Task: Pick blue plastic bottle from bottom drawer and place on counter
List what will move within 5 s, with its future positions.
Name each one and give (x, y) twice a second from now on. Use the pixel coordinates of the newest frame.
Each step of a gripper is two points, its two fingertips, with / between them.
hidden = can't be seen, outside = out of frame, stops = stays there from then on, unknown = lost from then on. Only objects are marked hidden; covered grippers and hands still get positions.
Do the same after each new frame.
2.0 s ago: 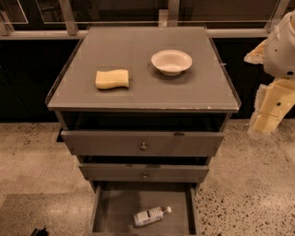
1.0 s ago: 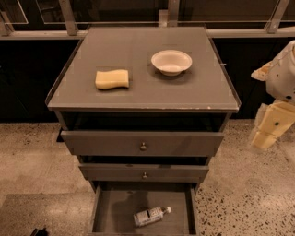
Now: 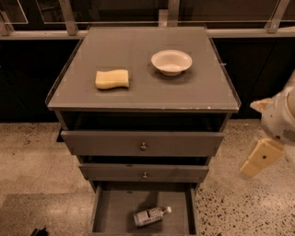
robot gripper: (251, 105)/(243, 175) (232, 146)/(219, 211) (223, 159)/(209, 221) (219, 164)/(203, 224) (211, 177)/(190, 230) (201, 177)/(186, 226) (199, 181)/(184, 229) (198, 181)/(183, 226) (193, 178)/(180, 220) (188, 177)/(177, 216) (181, 182)/(173, 218)

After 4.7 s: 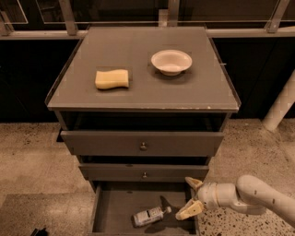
robot gripper: (186, 178)/(177, 217) (179, 184)/(171, 219) (176, 188)/(168, 221) (172, 190)/(163, 223) (170, 191)/(160, 223) (169, 192)/(159, 224) (168, 193)/(157, 224) (167, 194)/(154, 225) (165, 195)/(151, 224) (162, 196)/(148, 226) (161, 197)/(146, 227)

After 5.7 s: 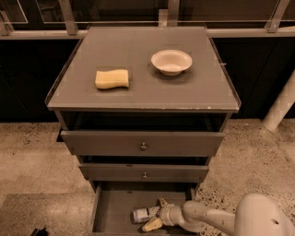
blue plastic bottle: (149, 214) (146, 215) (145, 214) (144, 215) (144, 215) (153, 210) (163, 208) (174, 208) (184, 207) (187, 206) (193, 201)
robot gripper: (160, 199)/(143, 229) (154, 204)/(144, 223) (152, 206)/(144, 220) (151, 207)/(144, 221) (150, 208)/(143, 221) (160, 203)/(154, 216) (170, 201)/(165, 214) (180, 201)/(178, 215) (190, 201)/(190, 216) (195, 197)/(195, 215) (200, 189)/(202, 212)

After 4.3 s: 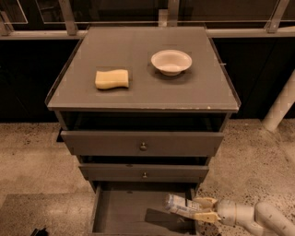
blue plastic bottle: (186, 207) (191, 202) (192, 201) (192, 196) (194, 181) (196, 170) (198, 164) (201, 155) (208, 134) (212, 113) (209, 95)
robot gripper: (193, 200)/(193, 216) (198, 192)/(200, 213) (199, 189)/(201, 212) (199, 184)/(202, 206) (201, 168)/(204, 189) (204, 156)/(206, 179) (206, 149)/(208, 172) (208, 140)/(213, 164) (216, 117)/(223, 142) (219, 97)/(229, 120) (215, 79)/(224, 100)

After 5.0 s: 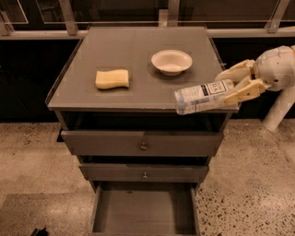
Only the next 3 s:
blue plastic bottle: (209, 95) (208, 89) (207, 83) (206, 79) (206, 78) (206, 77) (206, 75)
robot gripper: (215, 79)/(224, 100) (215, 74)/(222, 94) (215, 69)/(220, 87) (215, 65)/(218, 83) (215, 65)/(216, 82) (215, 64)/(216, 81) (216, 61)/(216, 79)

